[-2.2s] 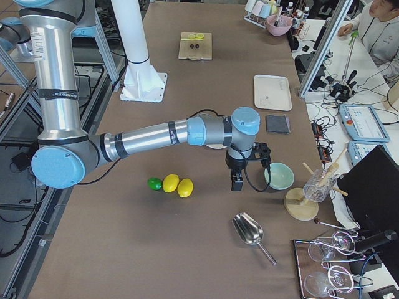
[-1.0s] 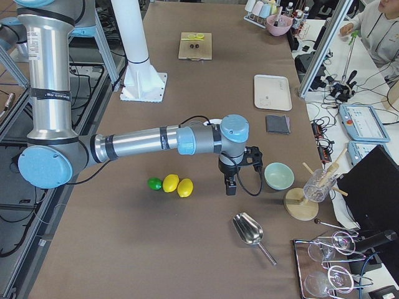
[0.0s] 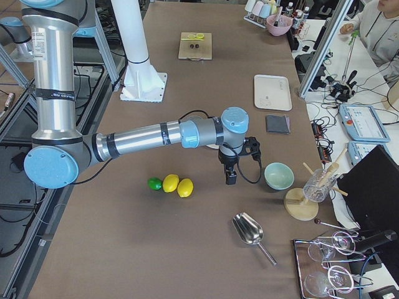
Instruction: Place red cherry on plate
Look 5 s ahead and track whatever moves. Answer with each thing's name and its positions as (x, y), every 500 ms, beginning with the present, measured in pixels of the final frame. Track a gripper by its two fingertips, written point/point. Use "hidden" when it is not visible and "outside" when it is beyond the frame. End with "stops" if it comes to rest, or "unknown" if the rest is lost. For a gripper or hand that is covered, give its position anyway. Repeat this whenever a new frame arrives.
round white plate: (216, 134) (216, 134) (216, 134) (216, 134) (216, 134) (218, 125) (219, 112) (213, 96) (210, 85) stops
robot's left gripper: outside/(227, 2) outside/(226, 2) outside/(225, 3) outside/(226, 3) outside/(226, 3) outside/(226, 3) (227, 4)/(226, 8) (216, 18)/(217, 22) (203, 35)/(204, 39) (197, 44)/(197, 48) (196, 46)/(195, 49)
robot's right gripper: (223, 164)/(228, 182) (221, 152)/(226, 170) (219, 142)/(221, 158) (216, 147)/(217, 158) (218, 144)/(218, 152) (217, 143)/(217, 146) (221, 120)/(221, 121) (212, 96)/(212, 96) (207, 95)/(207, 96) (208, 96)/(208, 97) (213, 91)/(211, 102)

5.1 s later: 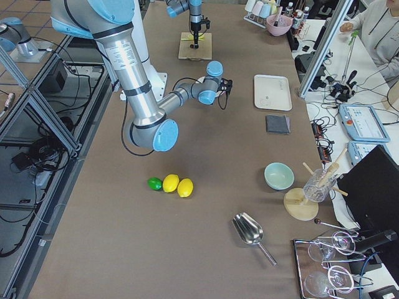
pair of dark red cherries: (195, 46) (198, 54) (202, 62) (205, 71) (206, 80) (205, 83) (205, 85) stops
robot's left gripper: (196, 47)/(195, 49) (196, 47)/(196, 48) (202, 56)/(202, 57) (208, 73)/(208, 74) (207, 82)/(208, 83) (209, 82)/(210, 84) (219, 61)/(219, 67) (232, 28)/(229, 35) (234, 4)/(230, 11) outside/(225, 4) (227, 1)/(224, 6)
robot's right gripper: (214, 90)/(211, 102) (219, 90)/(216, 103) (229, 101)/(226, 115) (232, 115)/(230, 130) (227, 129)/(225, 145) (224, 130)/(222, 147) (225, 133)/(224, 150) (231, 149)/(231, 167) (233, 163)/(235, 183) (233, 165)/(236, 186) (234, 169)/(236, 190)

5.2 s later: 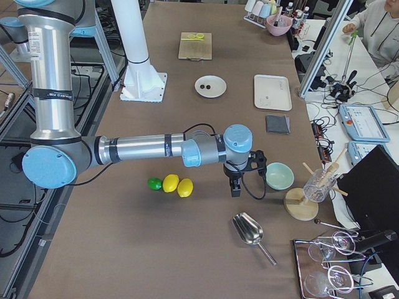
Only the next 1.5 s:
robot's right gripper: (231, 172)/(234, 192) (227, 179)/(229, 199) (229, 180)/(232, 200) (230, 180)/(233, 201)

